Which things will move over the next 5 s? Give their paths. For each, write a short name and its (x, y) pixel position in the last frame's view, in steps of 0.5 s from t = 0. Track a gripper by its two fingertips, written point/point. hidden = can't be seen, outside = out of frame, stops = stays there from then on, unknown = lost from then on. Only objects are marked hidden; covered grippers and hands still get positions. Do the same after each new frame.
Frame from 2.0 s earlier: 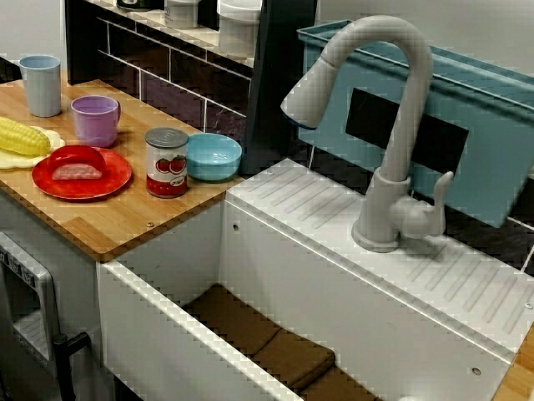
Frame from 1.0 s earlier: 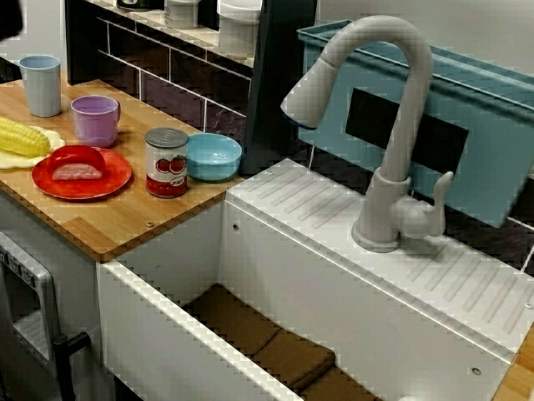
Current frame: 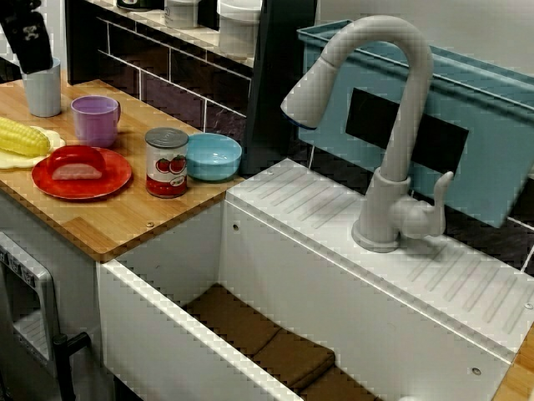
yellow toy corn cob: (15, 137) (15, 137) (15, 137) (15, 137) (15, 137) (15, 137) (15, 137) (15, 137) (17, 128) (20, 117) (23, 106)
black robot gripper: (38, 70)/(20, 50) (22, 83)/(17, 62) (6, 97)/(14, 74) (1, 110)/(14, 84) (2, 123)/(16, 94) (3, 134)/(17, 103) (4, 139)/(17, 109) (6, 144)/(16, 114) (9, 134)/(18, 110) (13, 122)/(20, 103) (17, 109)/(22, 97)

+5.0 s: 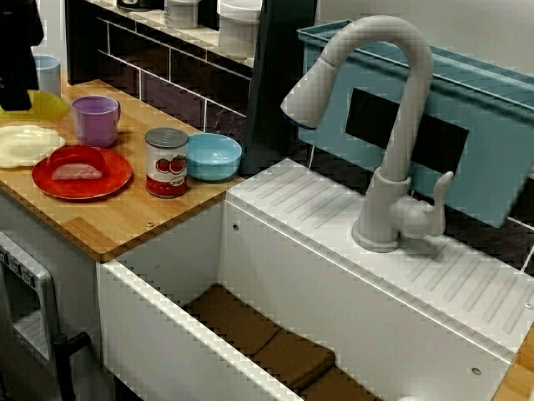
yellow toy corn cob: (23, 106) (54, 96) (91, 96) (123, 97) (141, 100) (146, 102) (150, 106) (153, 114) (156, 121) (165, 127) (167, 129)
black robot gripper: (17, 109)/(22, 97) (56, 101)/(54, 89) (100, 102)/(93, 89) (132, 103)/(122, 91) (148, 108)/(139, 95) (150, 110)/(142, 97) (152, 112)/(145, 97) (156, 114)/(148, 96) (159, 115)/(150, 94) (151, 114)/(138, 91) (142, 99)/(112, 77)

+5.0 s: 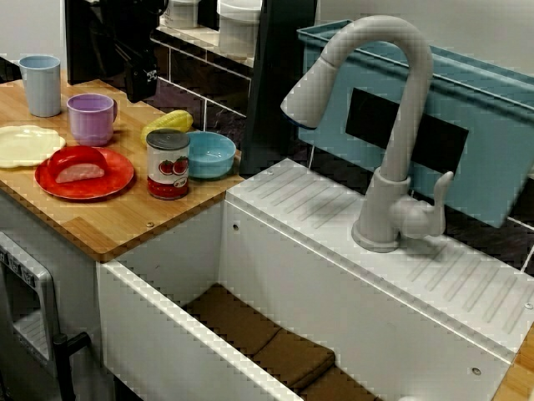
red and white tomato can: (169, 165) (169, 165) (169, 165) (169, 165) (169, 165) (169, 165) (189, 175) stops
black robot gripper: (142, 99)/(112, 77) (133, 109)/(95, 88) (133, 129)/(101, 104) (132, 128)/(110, 113) (131, 128)/(120, 123) (135, 140)/(128, 139) (153, 155)/(145, 154) (165, 132)/(157, 131) (149, 128)/(141, 126) (158, 131)/(150, 129) (170, 140)/(162, 139)

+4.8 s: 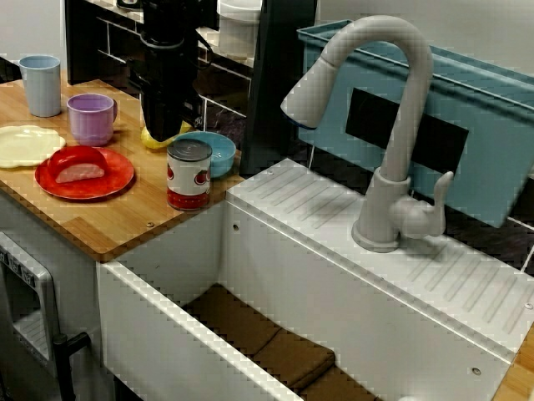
red and white tomato can: (189, 175) (191, 176) (192, 176) (192, 176) (192, 176) (192, 176) (194, 178) (218, 246) (269, 302) (312, 335) (312, 335)
black robot gripper: (165, 140)/(158, 138) (176, 142)/(169, 141) (177, 134)/(169, 133) (171, 133)/(164, 132) (164, 140)/(157, 138) (173, 146)/(165, 144) (169, 156)/(161, 155) (163, 162)/(155, 161) (159, 157)/(150, 156) (157, 151)/(145, 148) (159, 147)/(137, 133)

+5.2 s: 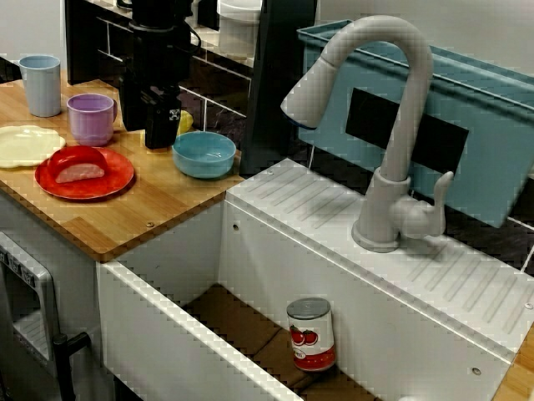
light blue bowl: (204, 155) (204, 155) (204, 155) (204, 155) (204, 155) (204, 155) (204, 155) (204, 155) (204, 155) (202, 154) (188, 154)
black robot gripper: (160, 146)/(134, 128) (163, 154)/(151, 131) (165, 148)/(161, 125) (172, 145)/(168, 122) (179, 145)/(175, 122) (185, 154)/(182, 130) (191, 160)/(189, 134) (193, 165)/(191, 139) (194, 175)/(193, 148) (193, 181)/(192, 158) (187, 176)/(186, 165)

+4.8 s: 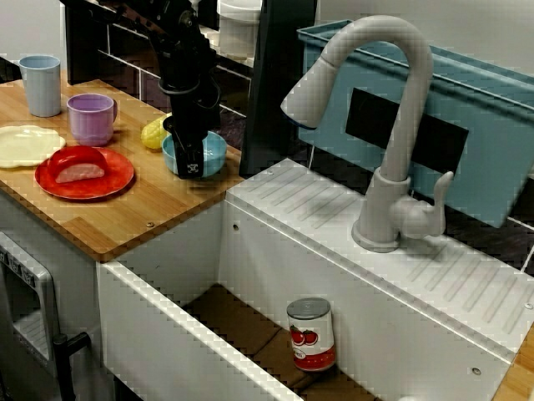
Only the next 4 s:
light blue bowl: (194, 154) (179, 155) (164, 156) (157, 162) (155, 172) (156, 179) (157, 183) stops
black robot gripper: (191, 177)/(191, 165) (181, 175)/(179, 164) (169, 174)/(166, 164) (160, 182)/(158, 170) (158, 186)/(155, 169) (157, 178)/(148, 155) (152, 169)/(135, 144) (147, 160)/(123, 133) (137, 151)/(110, 124)

